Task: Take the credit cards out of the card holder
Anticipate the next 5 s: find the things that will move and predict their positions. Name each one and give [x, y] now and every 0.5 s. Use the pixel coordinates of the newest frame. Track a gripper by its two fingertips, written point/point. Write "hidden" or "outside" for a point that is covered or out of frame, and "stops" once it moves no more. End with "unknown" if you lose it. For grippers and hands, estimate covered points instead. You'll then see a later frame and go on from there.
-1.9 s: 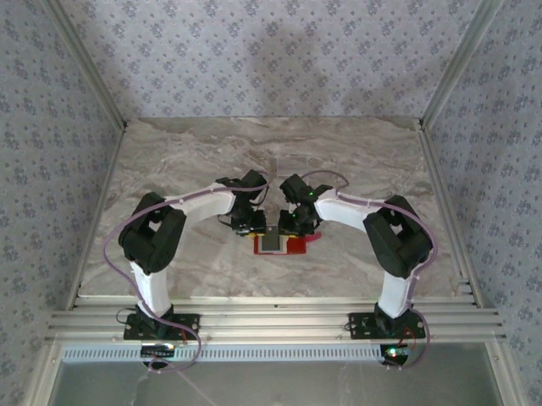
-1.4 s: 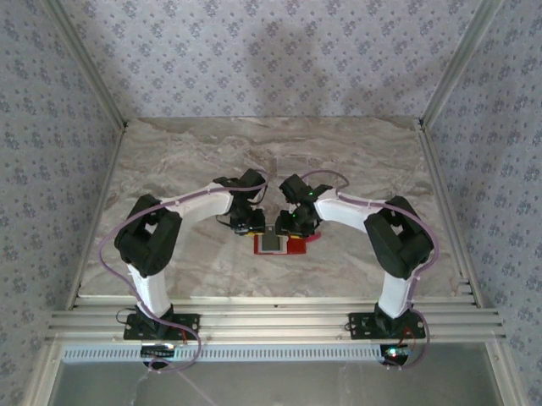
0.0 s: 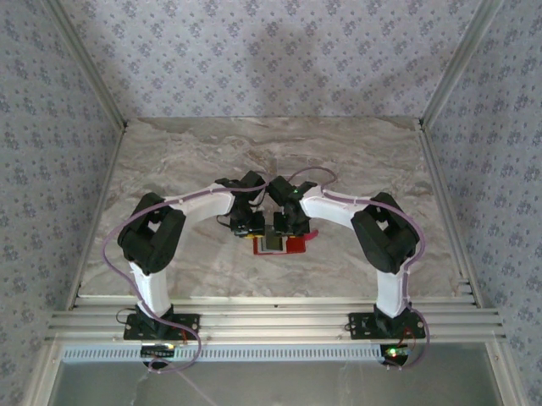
robot's right gripper: [282, 235]/[292, 235] [284, 229]/[294, 230] [279, 233]/[285, 234] [280, 234]/[284, 235] [279, 236]/[283, 237] [277, 234]/[280, 236] [276, 233]/[278, 234] [281, 234]/[284, 235] stops

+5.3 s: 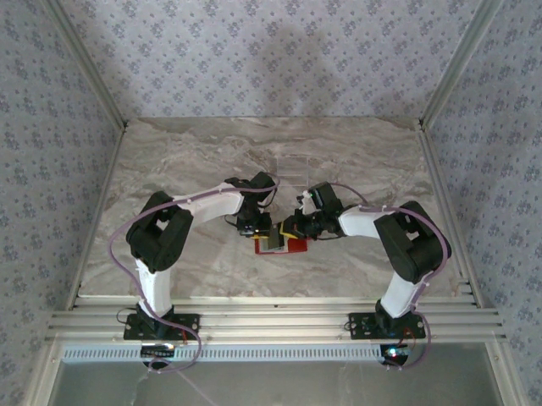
black credit card: [275, 236] [286, 230] [294, 212] [296, 187] [293, 173] [290, 176] [288, 180] [291, 171] [294, 167] [290, 182] [284, 191]
robot's left gripper: [259, 237]/[264, 237] [257, 236]/[262, 236] [253, 234]/[260, 234] [236, 232]/[243, 231] [220, 231]/[227, 230] [217, 233]/[224, 231] stops
robot's right gripper: [281, 231]/[282, 232] [293, 228]/[293, 228] [300, 208]/[301, 208] [297, 184]/[297, 183] [293, 169]/[293, 169] [291, 170]/[291, 170] [285, 185]/[285, 184] [290, 166]/[290, 166] [292, 167]/[292, 166] [288, 179]/[288, 179] [283, 195]/[282, 195]

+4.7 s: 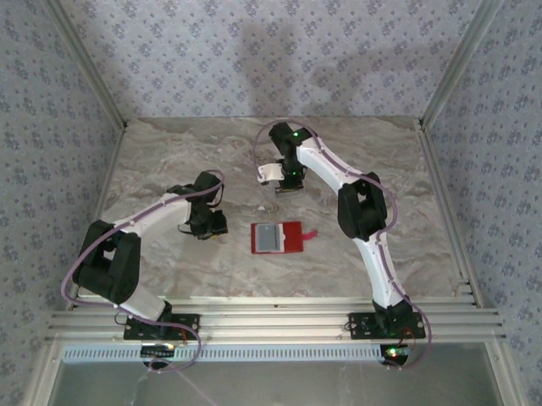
clear plastic card stand: [288, 174] [285, 178] [284, 183] [283, 189] [283, 189] [283, 189] [283, 187] [282, 184] stops
robot's left gripper: [216, 235]/[222, 233] [216, 235]/[223, 233] [217, 235]/[223, 233] [217, 236]/[223, 234] [217, 236]/[223, 234] [217, 236]/[224, 234] [218, 236]/[225, 234] [219, 236]/[226, 234] [225, 235]/[232, 233] [239, 230]/[245, 229] [224, 232]/[230, 229]
robot's right gripper: [286, 187]/[286, 187] [280, 191]/[280, 191] [283, 195]/[284, 195] [282, 192]/[283, 186] [283, 186]/[283, 179] [283, 185]/[284, 179] [284, 200]/[285, 191] [285, 205]/[286, 189] [284, 198]/[286, 182] [283, 204]/[293, 198] [260, 227]/[271, 228]

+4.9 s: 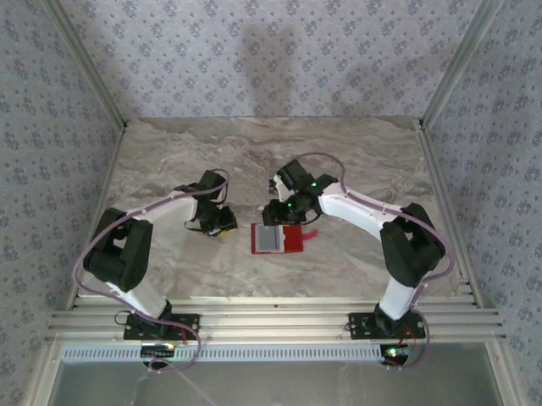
robot's left gripper: [228, 231]/[234, 229] [222, 231]/[228, 229] [222, 232]/[228, 229] [222, 232]/[228, 229] [222, 232]/[228, 229] [225, 229]/[231, 227] [248, 231]/[255, 229] [256, 235]/[263, 233] [258, 232]/[264, 231] [264, 224]/[269, 223] [264, 231]/[269, 230]
robot's right gripper: [266, 223]/[277, 223] [250, 234]/[261, 235] [250, 238]/[261, 239] [259, 241]/[271, 241] [274, 240]/[287, 238] [286, 235]/[299, 232] [304, 234]/[317, 232] [291, 233]/[303, 235] [285, 237]/[295, 239] [289, 232]/[298, 235] [288, 232]/[297, 234]

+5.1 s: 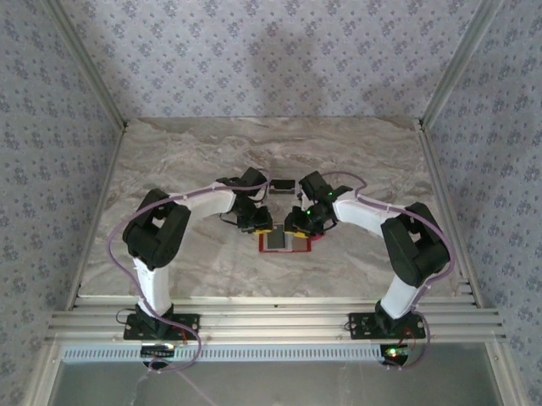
robot's right gripper: [287, 231]/[295, 234] [277, 230]/[284, 233] [275, 232]/[283, 234] [278, 232]/[285, 234] [275, 230]/[283, 232] [277, 227]/[285, 230] [276, 230]/[283, 232] [276, 233]/[284, 235] [280, 233]/[287, 235] [282, 227]/[289, 229] [283, 229]/[288, 231]

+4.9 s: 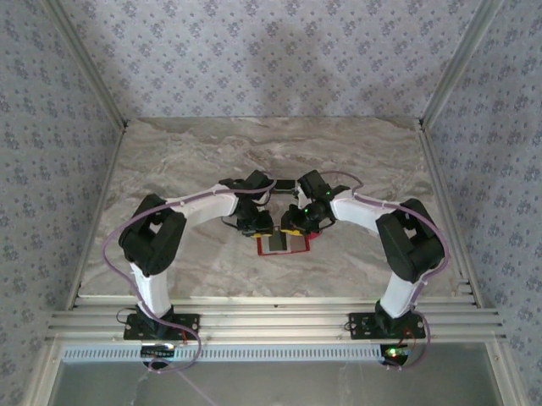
black credit card: [278, 239] [277, 239] [278, 238] [283, 236] [288, 233] [292, 213] [295, 184] [290, 179] [286, 184] stops
robot's left gripper: [261, 235]/[268, 234] [259, 238]/[266, 237] [259, 238]/[266, 238] [258, 239]/[265, 238] [257, 239]/[264, 239] [256, 236]/[264, 236] [244, 230]/[252, 229] [226, 232]/[234, 230] [219, 231]/[227, 228] stops
robot's right gripper: [283, 229]/[289, 231] [284, 233]/[290, 235] [281, 234]/[285, 235] [280, 234]/[282, 235] [291, 230]/[291, 230] [298, 209]/[299, 209] [298, 175]/[298, 175] [288, 178]/[288, 177] [284, 181]/[284, 181] [283, 186]/[283, 185] [280, 187]/[279, 181]

